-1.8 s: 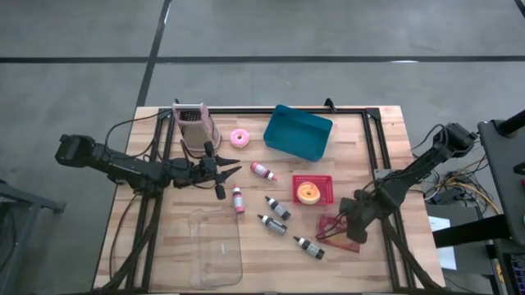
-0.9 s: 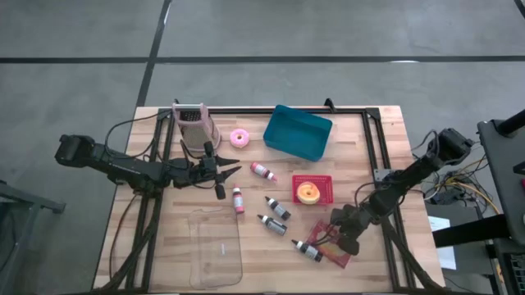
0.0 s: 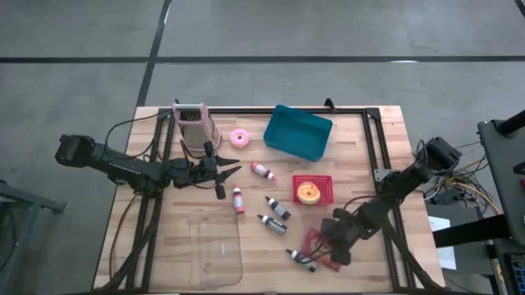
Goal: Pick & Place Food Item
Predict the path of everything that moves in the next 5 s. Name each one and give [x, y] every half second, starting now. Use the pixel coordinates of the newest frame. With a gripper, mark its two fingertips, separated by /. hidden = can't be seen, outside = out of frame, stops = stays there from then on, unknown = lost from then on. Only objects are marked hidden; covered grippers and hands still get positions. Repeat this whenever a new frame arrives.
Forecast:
red snack packet: [322, 249] [313, 242] [304, 234] [294, 215] [284, 188] [274, 161] [276, 139] [287, 121] [297, 120] [305, 125] [303, 129]
robot's right gripper: [328, 243]/[328, 242] [325, 238]/[325, 238] [314, 232]/[314, 232] [296, 216]/[296, 216] [274, 198]/[274, 198] [273, 158]/[273, 158] [282, 136]/[282, 136] [296, 117]/[296, 117] [310, 119]/[310, 119] [314, 126]/[314, 126] [311, 127]/[313, 125]

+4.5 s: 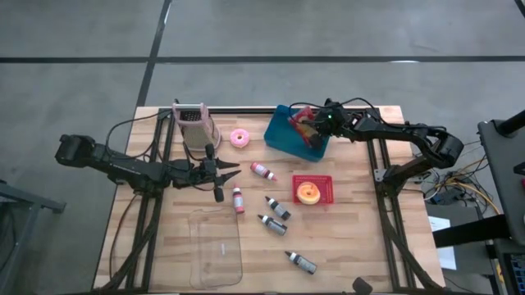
robot's left gripper: [240, 166]/[241, 171] [240, 166]/[241, 171] [240, 165]/[241, 171] [240, 165]/[241, 171] [241, 171]/[242, 177] [243, 181]/[242, 188] [243, 176]/[243, 187] [243, 177]/[243, 188] [242, 175]/[242, 186] [236, 170]/[236, 181] [235, 169]/[236, 180]
robot's right gripper: [314, 126]/[314, 126] [311, 127]/[313, 125] [307, 124]/[312, 118] [286, 137]/[289, 130] [280, 188]/[280, 178] [297, 225]/[295, 213] [309, 250]/[308, 239] [292, 251]/[291, 238] [276, 240]/[274, 223] [268, 231]/[269, 215] [266, 231]/[267, 216]

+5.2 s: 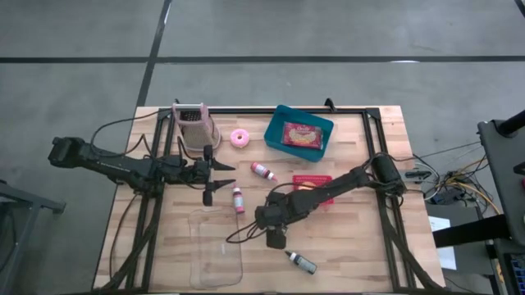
black dropper bottle: hidden hidden hidden hidden hidden [256, 197] [249, 191] [243, 186] [240, 185] [237, 185] [234, 186]
robot's left gripper: [235, 169]/[236, 180] [235, 170]/[236, 181] [235, 170]/[236, 181] [235, 170]/[236, 181] [236, 172]/[235, 183] [232, 179]/[230, 191] [238, 176]/[236, 188] [239, 176]/[237, 188] [238, 174]/[236, 185] [244, 178]/[242, 189] [243, 181]/[242, 188]
robot's right gripper: [267, 232]/[269, 217] [267, 231]/[269, 218] [265, 225]/[266, 219] [256, 224]/[256, 218] [247, 215]/[248, 207] [251, 196]/[252, 189] [245, 188]/[246, 181] [240, 185]/[241, 178] [236, 185]/[237, 177] [230, 187]/[231, 180] [231, 188]/[232, 181]

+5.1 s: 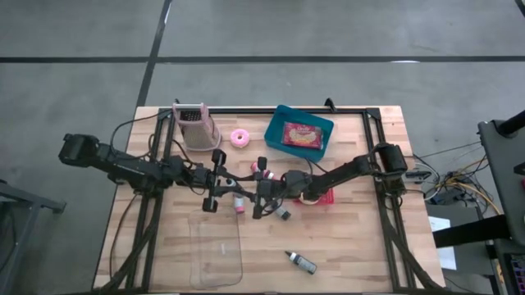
black dropper bottle: [233, 186] [233, 191] [231, 195] [222, 207] [223, 217] [226, 222] [224, 222] [221, 225] [220, 227] [219, 229] [218, 231]
robot's left gripper: [243, 181]/[242, 188] [242, 185]/[241, 192] [238, 187]/[236, 193] [233, 204]/[231, 210] [234, 215]/[233, 222] [238, 220]/[237, 226] [236, 219]/[236, 225] [234, 221]/[234, 227] [230, 222]/[230, 228] [230, 225]/[229, 231] [230, 227]/[228, 237]
robot's right gripper: [231, 188]/[232, 182] [231, 197]/[232, 181] [237, 208]/[237, 188] [262, 217]/[262, 199] [283, 222]/[285, 205] stops

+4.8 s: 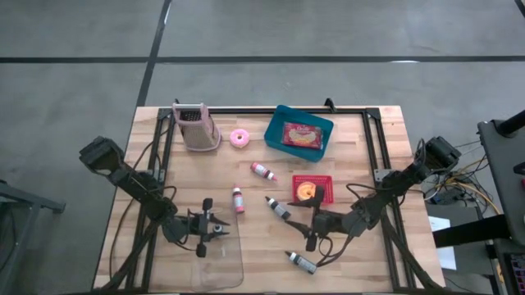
black dropper bottle: [278, 208] [278, 208] [278, 208] [275, 209] [272, 210] [266, 210] [255, 208] [244, 206] [236, 204] [235, 194] [234, 187]
robot's left gripper: [230, 226]/[229, 233] [231, 229]/[229, 239] [227, 209]/[227, 219] [223, 189]/[225, 199] [216, 183]/[218, 193] [216, 183]/[218, 193] [216, 183]/[218, 193] [216, 183]/[218, 193] [212, 188]/[212, 199] [213, 186]/[212, 201] [223, 180]/[223, 198]
robot's right gripper: [285, 220]/[287, 204] [285, 220]/[288, 204] [279, 217]/[280, 204] [275, 216]/[276, 204] [277, 217]/[279, 206] [275, 218]/[277, 208] [274, 216]/[274, 212] [260, 209]/[261, 205] [236, 206]/[236, 201] [233, 194]/[234, 189] [233, 188]/[233, 183]

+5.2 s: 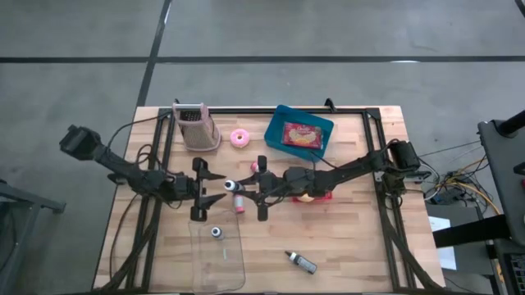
black dropper bottle: [234, 187] [234, 187] [233, 186] [233, 186] [233, 187] [233, 191] [221, 202] [207, 216] [204, 236] [205, 244] [206, 244]
robot's left gripper: [226, 178]/[226, 195] [234, 176]/[234, 193] [239, 176]/[239, 192] [239, 179]/[240, 188] [239, 179]/[240, 189] [239, 182]/[240, 191] [224, 189]/[224, 198] [212, 212]/[211, 221] [210, 233]/[210, 243] [211, 240]/[211, 248] [212, 239]/[212, 247]
robot's right gripper: [233, 189]/[233, 184] [233, 190]/[233, 185] [233, 190]/[233, 185] [233, 190]/[233, 185] [233, 195]/[233, 183] [237, 209]/[236, 191] [260, 220]/[259, 203] [286, 227]/[286, 208] [288, 230]/[289, 212] [288, 230]/[289, 212] [288, 234]/[287, 216]

